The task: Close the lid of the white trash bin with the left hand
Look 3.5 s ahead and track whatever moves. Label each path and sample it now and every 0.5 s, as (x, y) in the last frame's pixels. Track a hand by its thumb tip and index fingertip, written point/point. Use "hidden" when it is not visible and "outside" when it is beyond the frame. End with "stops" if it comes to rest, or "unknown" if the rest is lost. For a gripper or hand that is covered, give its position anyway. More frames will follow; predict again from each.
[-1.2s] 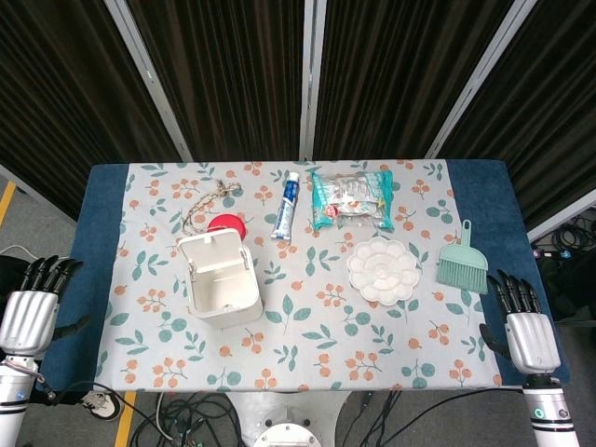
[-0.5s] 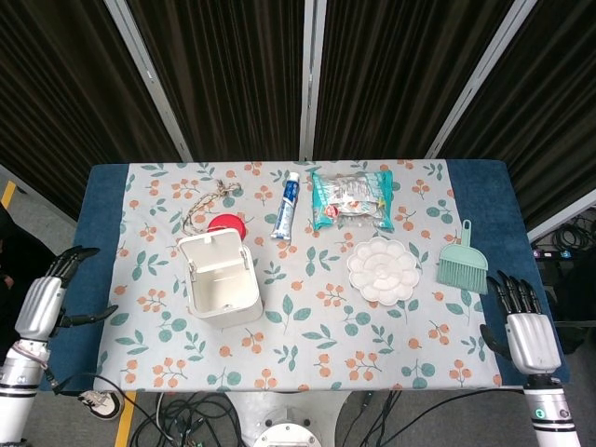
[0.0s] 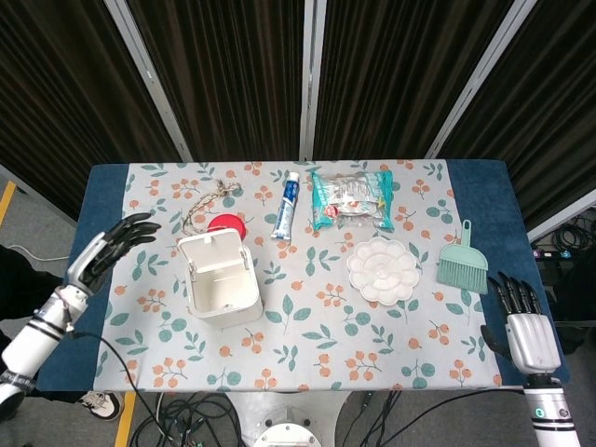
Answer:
white trash bin lid: (211, 250) (211, 250) (214, 265) (218, 275) (220, 279) stops
left robot hand: (128, 247)/(160, 226) (168, 246)/(196, 233) (179, 278)/(211, 266) (197, 311)/(207, 276) (206, 332)/(211, 286) (210, 338)/(215, 290) (207, 333)/(211, 285) (144, 318)/(134, 264)

